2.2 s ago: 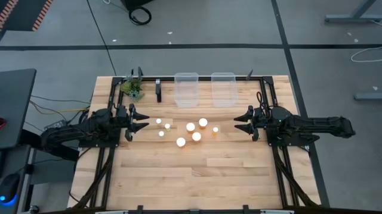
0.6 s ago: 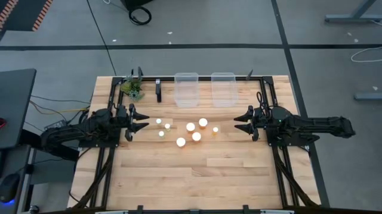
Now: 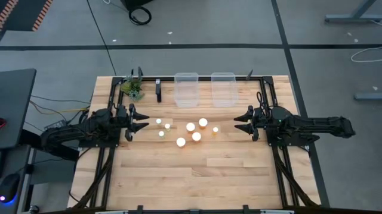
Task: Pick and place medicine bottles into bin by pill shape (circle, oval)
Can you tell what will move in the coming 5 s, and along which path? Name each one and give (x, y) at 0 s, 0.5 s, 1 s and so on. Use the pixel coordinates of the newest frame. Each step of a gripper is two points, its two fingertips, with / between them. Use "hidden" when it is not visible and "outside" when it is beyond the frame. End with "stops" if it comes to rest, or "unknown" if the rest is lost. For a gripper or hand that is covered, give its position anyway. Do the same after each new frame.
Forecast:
right gripper: (233, 119)/(234, 126) (235, 112)/(235, 119) (231, 117)/(231, 123) (228, 121)/(227, 127) (225, 125)/(223, 131) (220, 125)/(217, 133) (218, 127)/(215, 135) (216, 127)/(213, 134) (212, 127)/(209, 135) (214, 127)/(209, 135) (213, 126)/(211, 133)

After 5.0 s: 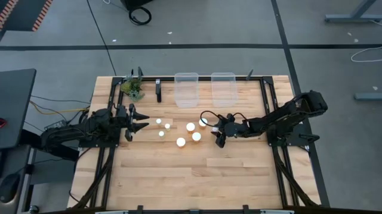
small amber pill bottle with white cap: (214, 131) (214, 130) (213, 126) (213, 120) (214, 108) (215, 96) hidden hidden hidden hidden hidden
right gripper: (213, 126)/(211, 133) (213, 127)/(211, 131) (212, 123)/(211, 128) (212, 117)/(210, 121) (213, 105)/(211, 109) (215, 93)/(212, 97) (216, 85)/(213, 89) (218, 78)/(214, 82) (218, 81)/(215, 84) stops

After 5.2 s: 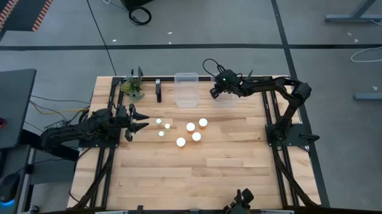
right gripper: (218, 83)/(214, 86) (219, 82)/(214, 86) (219, 82)/(214, 87) (219, 81)/(213, 86) (218, 79)/(212, 85) (216, 77)/(211, 83) (212, 78)/(207, 85) (204, 91)/(200, 98) (201, 97)/(198, 104) stops

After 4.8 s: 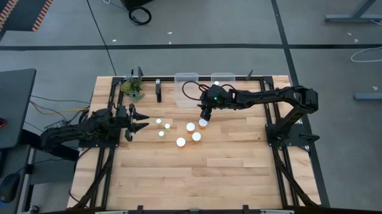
right gripper: (200, 98)/(197, 105) (200, 99)/(197, 106) (199, 99)/(196, 106) (199, 99)/(196, 106) (199, 99)/(196, 106) (199, 99)/(196, 106) (198, 100)/(195, 107) (197, 100)/(194, 107) (196, 104)/(194, 111) (196, 109)/(194, 117) (196, 115)/(194, 122)

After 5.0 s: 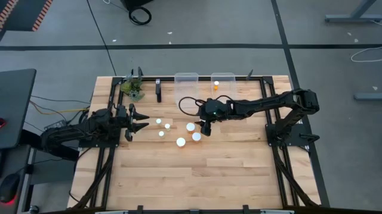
right gripper: (196, 115)/(194, 122) (201, 116)/(199, 124) (206, 117)/(204, 125) (202, 119)/(201, 127) (201, 119)/(201, 128) (201, 120)/(201, 127) (201, 114)/(200, 121) (199, 105)/(198, 112) (197, 96)/(195, 102) (194, 88)/(191, 94) (186, 81)/(183, 88)

